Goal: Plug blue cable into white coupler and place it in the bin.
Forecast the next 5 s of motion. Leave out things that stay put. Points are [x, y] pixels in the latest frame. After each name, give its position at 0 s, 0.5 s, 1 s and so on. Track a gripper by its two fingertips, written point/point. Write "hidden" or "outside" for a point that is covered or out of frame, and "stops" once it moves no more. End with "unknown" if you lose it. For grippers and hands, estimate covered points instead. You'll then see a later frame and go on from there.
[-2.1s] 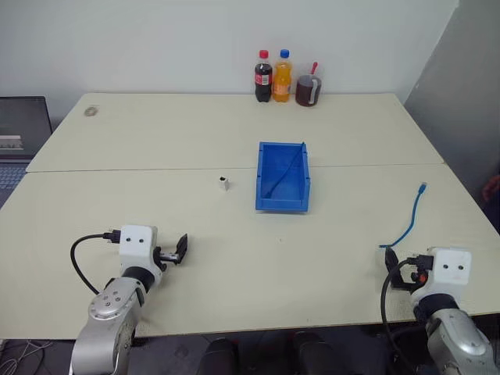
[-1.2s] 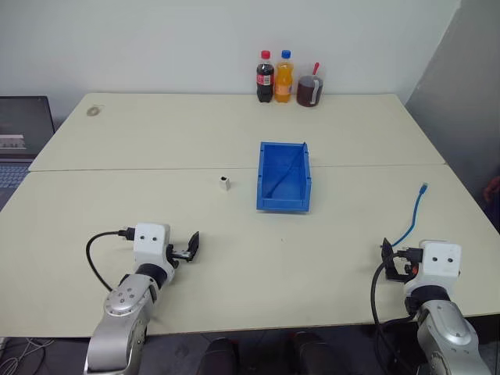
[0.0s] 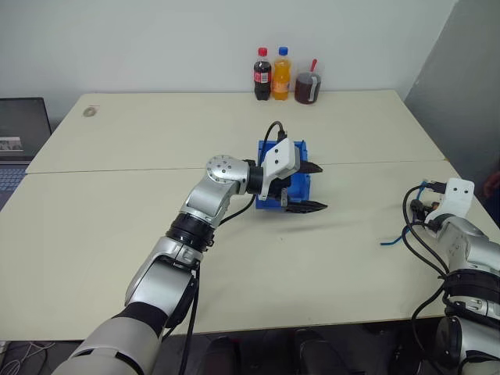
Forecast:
blue network cable: [412, 220] [418, 221] [395, 234] [335, 245] [306, 239] [307, 239] [304, 239] [304, 235] [323, 215] [357, 199] [357, 207]
left gripper: [323, 170]/[328, 206] [318, 174]/[322, 210] [279, 200]/[286, 236] [216, 247]/[235, 278] [201, 249]/[227, 275] [228, 221]/[239, 250] [255, 220]/[251, 245] [249, 228]/[246, 238] [261, 231]/[261, 236] [288, 236]/[287, 240] [286, 245]/[286, 248]
right gripper: [413, 201]/[443, 202] [416, 204]/[423, 203] [377, 218]/[381, 216] [305, 237]/[306, 233] [286, 245]/[286, 232] [298, 257]/[302, 231] [308, 258]/[319, 233] [314, 253]/[327, 229] [309, 246]/[322, 226] [299, 252]/[305, 241] [292, 240]/[297, 232]

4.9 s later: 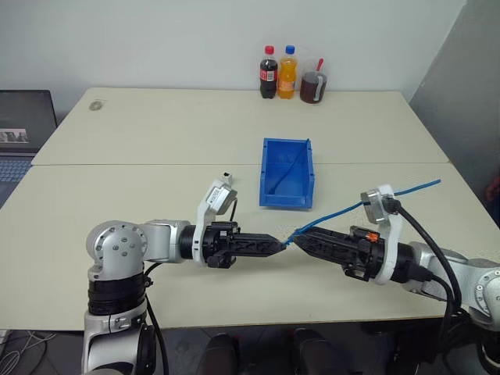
blue network cable: [357, 205] [359, 211] [364, 208] [372, 204] [385, 198] [394, 193] [395, 192] [400, 185] [358, 187] [344, 191] [340, 192]
small white coupler: [227, 179] [227, 179] [227, 179] [229, 178] [233, 177] [236, 177] [239, 180] [243, 197] [275, 239] [281, 248] [281, 248]
left gripper: [285, 245]/[285, 248] [288, 248]/[288, 252] [285, 255]/[286, 265] [266, 236]/[272, 252] [238, 196]/[256, 211] [224, 173]/[248, 187] [233, 177]/[248, 187] [241, 196]/[249, 204] [276, 238]/[279, 249] [283, 246]/[285, 258] [283, 246]/[285, 258]
right gripper: [293, 240]/[299, 231] [287, 238]/[290, 234] [290, 241]/[292, 237] [296, 237]/[297, 234] [305, 227]/[306, 224] [311, 221]/[313, 218] [311, 218]/[313, 215] [313, 216]/[315, 213] [288, 235]/[289, 228] [283, 241]/[284, 233] [281, 243]/[282, 235]

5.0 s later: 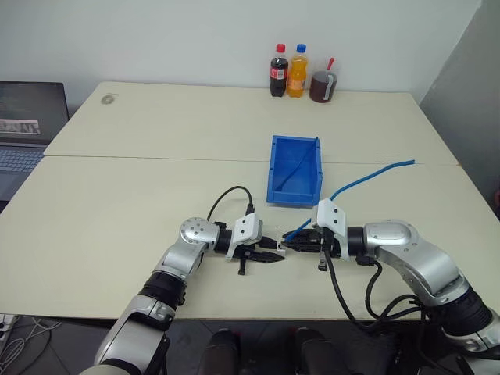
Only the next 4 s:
blue network cable: [340, 192] [337, 191] [333, 195] [331, 195] [330, 195] [338, 192] [340, 168] [342, 145] [343, 136]
small white coupler: [281, 248] [282, 250] [283, 252] [283, 252] [283, 252] [287, 253] [288, 223] [289, 192] [289, 180]
left gripper: [283, 246]/[285, 258] [284, 249]/[286, 260] [284, 250]/[287, 262] [286, 246]/[289, 261] [288, 241]/[291, 261] [284, 232]/[288, 261] [264, 214]/[279, 237] [245, 197]/[269, 213] [234, 188]/[262, 201]
right gripper: [281, 243]/[282, 235] [282, 244]/[283, 236] [280, 249]/[281, 241] [280, 249]/[281, 241] [279, 249]/[281, 241] [286, 245]/[287, 237] [289, 208]/[291, 202] [292, 171]/[294, 167] [298, 152]/[316, 139]

